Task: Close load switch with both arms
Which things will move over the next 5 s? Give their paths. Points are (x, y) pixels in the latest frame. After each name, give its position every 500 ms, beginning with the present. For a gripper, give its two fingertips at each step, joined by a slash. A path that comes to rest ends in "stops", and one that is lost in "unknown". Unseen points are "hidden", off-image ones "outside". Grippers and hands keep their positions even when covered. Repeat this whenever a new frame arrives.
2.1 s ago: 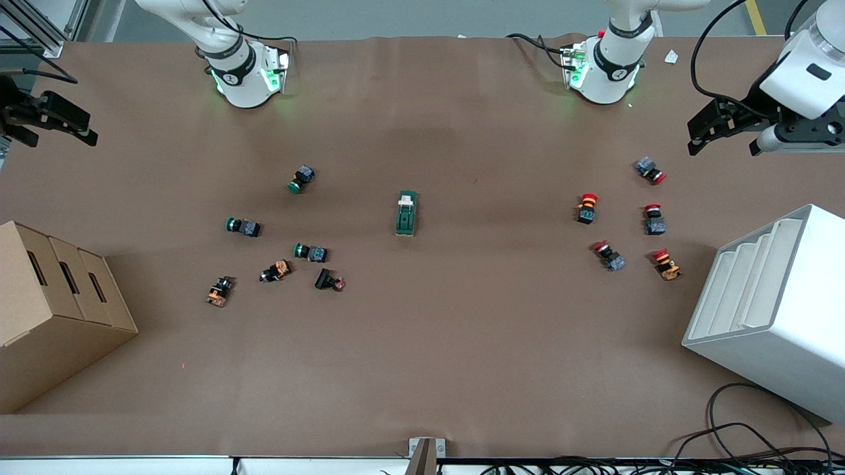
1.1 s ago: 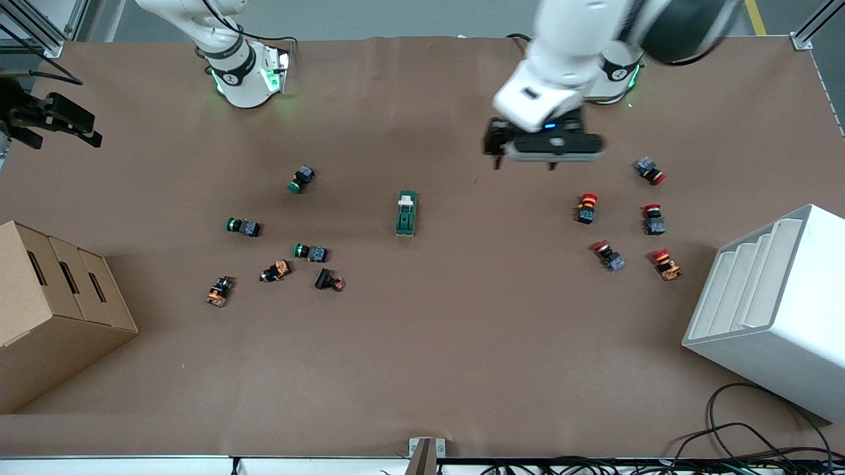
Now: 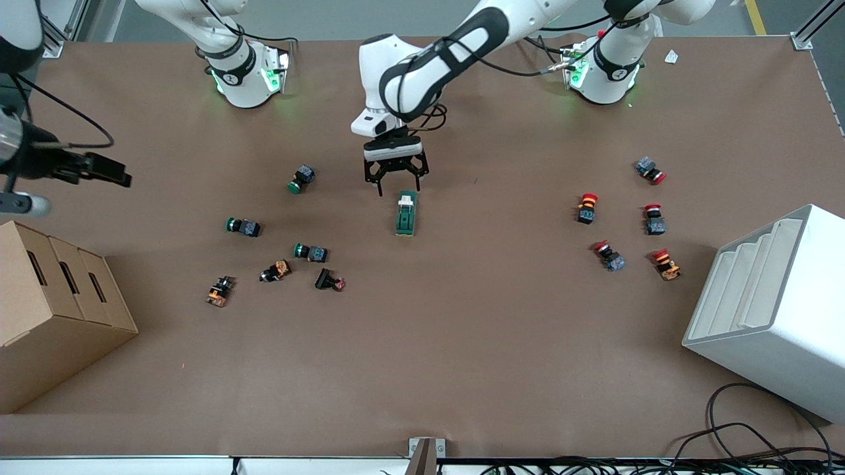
white load switch lever: (405, 201) (405, 201) (405, 201) (405, 201) hidden hidden (405, 205) hidden hidden (404, 230) (404, 230)
robot's left gripper: (382, 195)/(417, 190) (391, 195)/(423, 196) (392, 196)/(424, 197) (396, 205)/(428, 206) (391, 200)/(423, 202) (393, 203)/(425, 205) stops
robot's right gripper: (80, 179)/(128, 182) (186, 200)/(226, 212) (301, 197)/(336, 216) (364, 197)/(393, 215) (392, 187)/(419, 205) (405, 191)/(430, 208) (409, 194)/(434, 212) (409, 211)/(433, 230) (408, 221)/(432, 240) (402, 233)/(427, 252) (393, 239)/(420, 256)

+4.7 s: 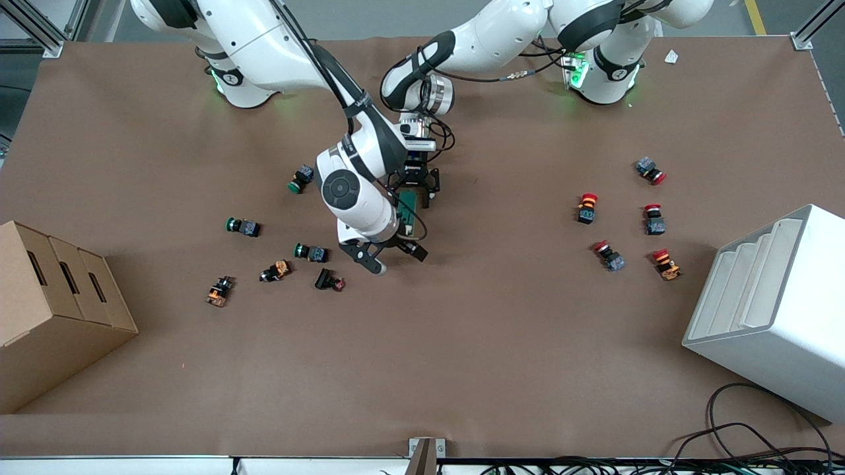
robot's left gripper: (395, 207)/(427, 208) (395, 207)/(427, 209) (395, 208)/(427, 209) (390, 197)/(423, 193) (389, 208)/(423, 198) (405, 230)/(443, 216) (468, 240)/(516, 227) (553, 231)/(608, 224) (653, 200)/(714, 198) (702, 169)/(763, 170) (711, 157)/(770, 158)
robot's right gripper: (394, 238)/(421, 256) (375, 245)/(404, 260) (252, 264)/(290, 271) (143, 242)/(188, 246) (101, 223)/(148, 224) (102, 215)/(149, 215) (95, 210)/(143, 211) (71, 198)/(123, 199) (85, 200)/(136, 200) (86, 194)/(137, 194) (84, 182)/(134, 181)

